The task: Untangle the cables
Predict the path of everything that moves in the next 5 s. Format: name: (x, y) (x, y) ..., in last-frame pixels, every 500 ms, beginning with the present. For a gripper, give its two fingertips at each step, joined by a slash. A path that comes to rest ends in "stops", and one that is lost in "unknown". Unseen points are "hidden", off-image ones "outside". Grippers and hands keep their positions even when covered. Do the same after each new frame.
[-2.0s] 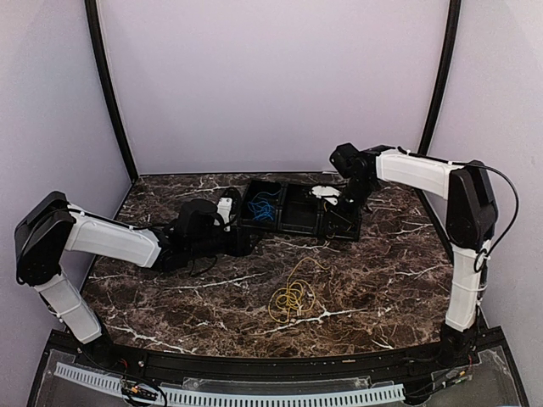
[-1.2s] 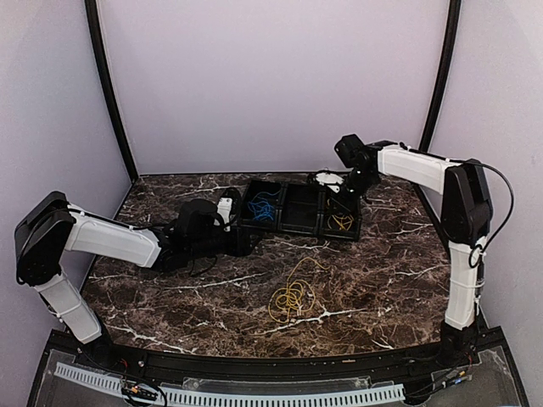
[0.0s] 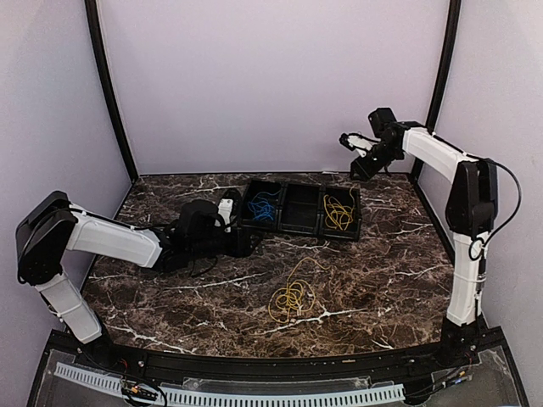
robot's left gripper: (246, 235)/(262, 237) (245, 236)/(261, 238) (246, 234)/(262, 236) (243, 237)/(260, 239) (245, 234)/(262, 235) (245, 234)/(262, 236) (246, 235)/(262, 236) (244, 238)/(261, 240) (243, 240)/(260, 242) (257, 264)/(270, 271) (244, 275)/(258, 282)
robot's right gripper: (350, 178)/(359, 171) (352, 183)/(366, 180) (351, 187)/(364, 189) (343, 185)/(349, 189) (342, 180)/(342, 180) (347, 180)/(347, 180) (338, 205)/(339, 205) (337, 211)/(341, 211) (350, 203)/(356, 200) (317, 254)/(319, 243) (312, 260)/(313, 259)

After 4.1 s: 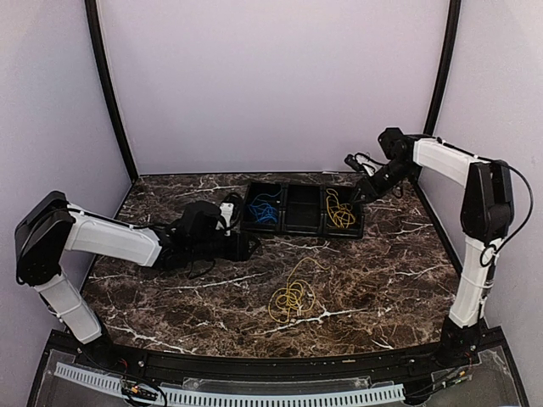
yellow cable: (295, 290) (293, 285) (292, 280) (291, 269) (293, 226) (301, 197) (294, 212) (287, 228) (280, 305) (261, 302) (254, 303)
yellow cable: (290, 298) (289, 298) (288, 297) (288, 293) (292, 280) (284, 258) (261, 234) (237, 210) (244, 270) (240, 280) (236, 279)
robot's left gripper: (243, 240)/(259, 243) (257, 266)/(270, 273) (244, 274)/(257, 282) (275, 238)/(294, 252) (288, 263)/(295, 269) (279, 269)/(285, 274) (262, 268)/(263, 268) (226, 205)/(227, 206) (233, 266)/(233, 266) (232, 281)/(233, 282) (228, 280)/(229, 280)
robot's right gripper: (349, 204)/(356, 201) (315, 256)/(318, 245) (313, 260)/(313, 259) (301, 217)/(301, 216) (315, 167)/(315, 166) (366, 78)/(366, 77) (391, 60)/(391, 60) (377, 209)/(377, 208) (350, 286)/(349, 267) (303, 312)/(296, 291) (279, 320)/(271, 300)

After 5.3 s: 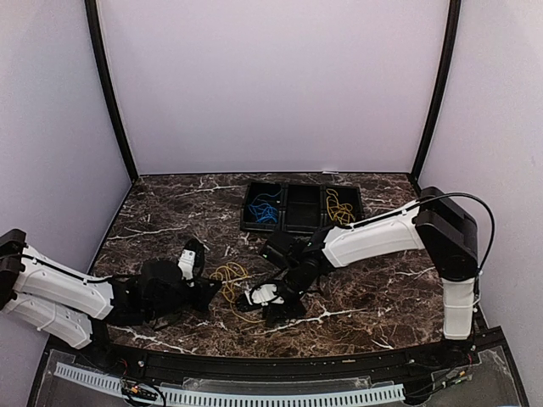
yellow cable: (248, 302) (253, 286) (316, 186) (341, 157) (346, 171) (342, 184) (339, 194) (340, 201) (340, 208) stops
yellow cable: (228, 278) (221, 285) (215, 288) (216, 287) (217, 285) (218, 286) (218, 287) (219, 287) (220, 288) (221, 286) (227, 275)
robot's left gripper: (220, 283)/(221, 283) (212, 287)/(213, 287) (209, 293)/(210, 293) (212, 290)/(212, 291) (213, 286)/(213, 286) (212, 289)/(213, 290) (214, 288)/(215, 288) (215, 290)/(215, 290) (216, 293)/(217, 293) (218, 294)/(219, 294) (217, 273)/(218, 273)
robot's right gripper: (268, 326)/(265, 320) (264, 279)/(263, 278) (316, 161)/(316, 160) (342, 137)/(342, 137) (347, 157)/(347, 156) (340, 168)/(340, 168) (343, 175)/(343, 175) (354, 183)/(355, 183) (337, 204)/(337, 204) (335, 212)/(336, 211) (345, 190)/(354, 184)

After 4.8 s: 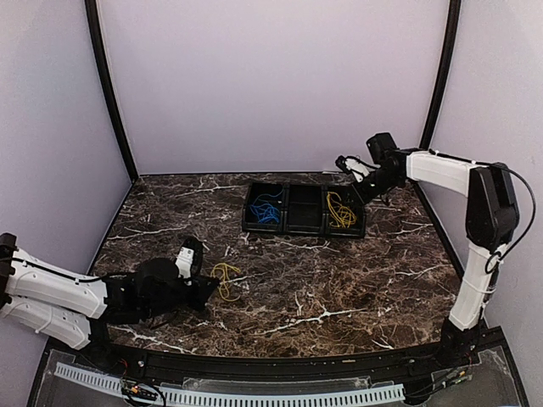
yellow cable: (224, 279) (234, 268) (244, 258) (250, 252) (253, 242) (257, 235) (261, 232) (260, 225) (266, 216) (321, 196) (321, 196)
robot's left gripper: (218, 281)/(218, 281) (225, 260)/(226, 260) (237, 259)/(238, 259) (241, 254)/(242, 254) (246, 241)/(254, 245) (257, 239)/(261, 241) (252, 253)/(252, 253) (217, 263)/(218, 263) (177, 249)/(179, 250) (180, 261)/(181, 261) (197, 257)/(211, 260)
robot's right gripper: (342, 203)/(349, 198) (313, 199)/(319, 186) (264, 254)/(262, 233) (257, 254)/(257, 253) (259, 255)/(259, 255) (264, 253)/(263, 252) (276, 216)/(275, 215) (321, 192)/(322, 192) (372, 175)/(372, 175) (376, 174)/(376, 174) (350, 157)/(350, 157)

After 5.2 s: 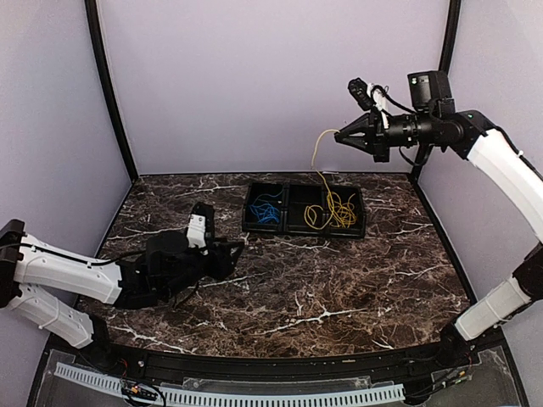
yellow cable: (321, 195) (313, 249) (319, 294) (321, 305) (321, 305) (322, 305) (322, 305) (323, 270) (324, 232) (327, 193) (335, 193)
robot's left gripper: (227, 240)/(243, 245) (258, 245)/(275, 249) (282, 282)/(293, 286) (300, 301)/(307, 303) (297, 321)/(303, 324) (300, 323)/(304, 326) (303, 316)/(311, 323) (314, 312)/(315, 312) (268, 275)/(268, 275) (237, 231)/(238, 231) (313, 188)/(313, 188)
robot's right gripper: (336, 138)/(336, 138) (332, 178)/(332, 177) (335, 262)/(335, 262) (340, 270)/(340, 269) (341, 270)/(341, 269) (341, 270)/(340, 269) (340, 269)/(339, 268) (343, 263)/(343, 262) (388, 177)/(388, 176) (418, 154)/(418, 154) (376, 174)/(376, 173)

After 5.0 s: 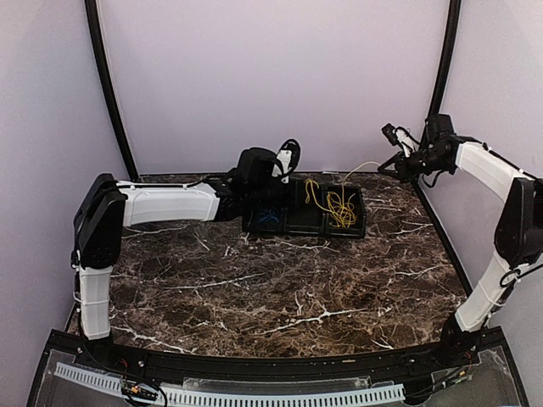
yellow cable: (334, 192) (340, 202) (340, 203) (340, 204) (339, 208) (339, 209) (340, 210) (341, 210) stops
robot's left gripper: (309, 191)/(309, 191) (331, 189)/(332, 189) (323, 186)/(324, 186) (325, 188)/(326, 188) (326, 195)/(327, 195) (325, 199)/(326, 199) (326, 198)/(326, 198) (322, 196)/(329, 195) (302, 205)/(311, 204) (275, 208)/(285, 208) (251, 221)/(262, 222)
robot's right gripper: (378, 171)/(379, 170) (352, 188)/(352, 187) (352, 182)/(360, 178) (341, 193)/(350, 183) (329, 196)/(333, 192) (327, 198)/(333, 193) (326, 203)/(332, 198) (330, 201)/(330, 200) (341, 201)/(341, 200) (340, 212)/(340, 211) (350, 198)/(356, 193)

